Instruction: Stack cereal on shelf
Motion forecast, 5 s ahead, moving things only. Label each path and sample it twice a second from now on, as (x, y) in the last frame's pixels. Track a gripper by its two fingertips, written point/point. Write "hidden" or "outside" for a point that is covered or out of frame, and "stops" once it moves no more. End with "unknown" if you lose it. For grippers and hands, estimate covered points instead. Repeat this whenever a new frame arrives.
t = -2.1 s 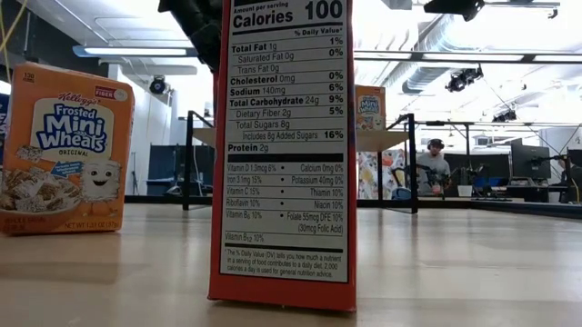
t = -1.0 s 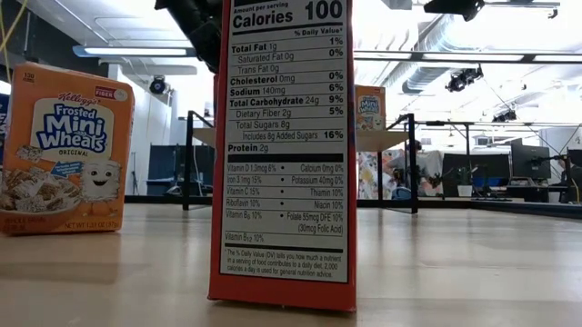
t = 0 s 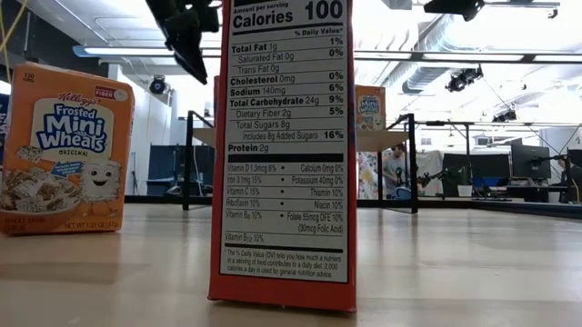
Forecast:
robot's left gripper: (205, 83)/(205, 77) (214, 84)/(215, 79) (213, 86)/(215, 80) (216, 79)/(219, 73) (233, 62)/(234, 49) (253, 27)/(254, 3) (261, 2)/outside outside (261, 1)/outside stops
robot's right gripper: outside/(424, 10) outside/(424, 10) outside/(424, 10) outside/(424, 10) outside/(424, 10) outside/(424, 10) outside/(423, 6) outside/(432, 7) outside/(476, 2) outside outside

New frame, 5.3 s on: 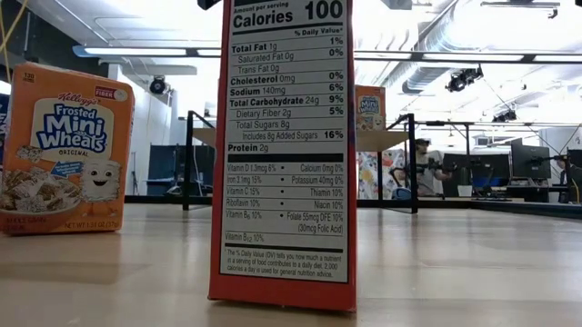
robot's right gripper: outside outside outside outside outside/(580, 33) (424, 15)/(417, 25) outside/(363, 6) outside outside (322, 46)/(321, 48) (324, 74)/(323, 75)

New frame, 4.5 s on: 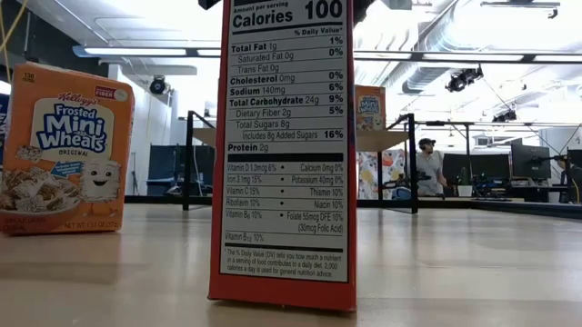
robot's right gripper: (322, 46)/(321, 48) (324, 74)/(323, 75) (325, 81)/(324, 82) (323, 83)/(322, 83) (322, 83)/(321, 83) (321, 82)/(320, 83) (322, 84)/(321, 84) (317, 81)/(316, 81) stops

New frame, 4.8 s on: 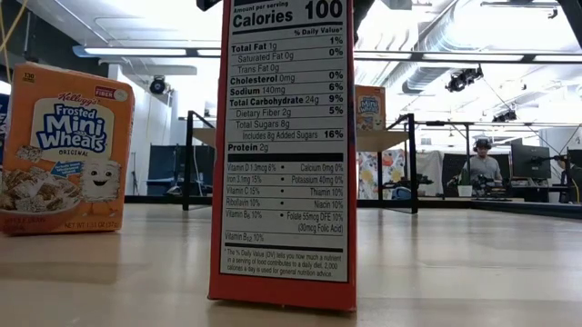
robot's left gripper: (259, 4)/outside (259, 4)/outside (259, 4)/outside (259, 4)/outside (258, 6)/outside (239, 29)/(245, 11) (212, 48)/(217, 39) (199, 37)/(202, 25) (193, 26)/(194, 12) stops
robot's right gripper: (314, 79)/(313, 79) (313, 79)/(313, 78) (314, 79)/(314, 78) (315, 72)/(315, 70) (327, 53)/(327, 52) (345, 53)/(342, 60) (345, 72)/(343, 80) (345, 116)/(346, 120) (333, 117)/(338, 119) (321, 111)/(328, 113) (321, 108)/(328, 111)

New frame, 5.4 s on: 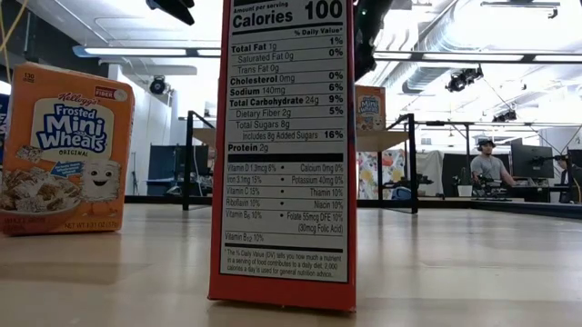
robot's right gripper: (330, 89)/(337, 94) (310, 77)/(317, 85) (301, 99)/(309, 103) (296, 100)/(306, 103) (294, 105)/(304, 107) (299, 107)/(310, 108) (297, 110)/(307, 111) (293, 113)/(304, 113) (286, 109)/(297, 111) (288, 105)/(299, 107) (289, 62)/(296, 68)

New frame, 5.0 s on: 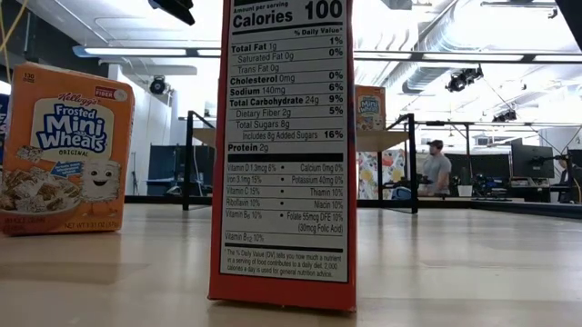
robot's left gripper: (193, 25)/(192, 10) (193, 25)/(192, 10) (195, 23)/(195, 8) (195, 24)/(194, 9) (195, 24)/(194, 9) (195, 24)/(194, 9) (195, 24)/(194, 9) (197, 25)/(196, 10) (207, 32)/(207, 19) (229, 56)/(233, 48) (228, 87)/(237, 81)
robot's right gripper: (289, 62)/(296, 68) (287, 41)/(289, 44) (284, 38)/(284, 42) (289, 91)/(289, 90) (288, 101)/(291, 98) (285, 108)/(289, 103) (285, 108)/(290, 103) (289, 66)/(294, 63) (307, 9)/(315, 9) outside outside

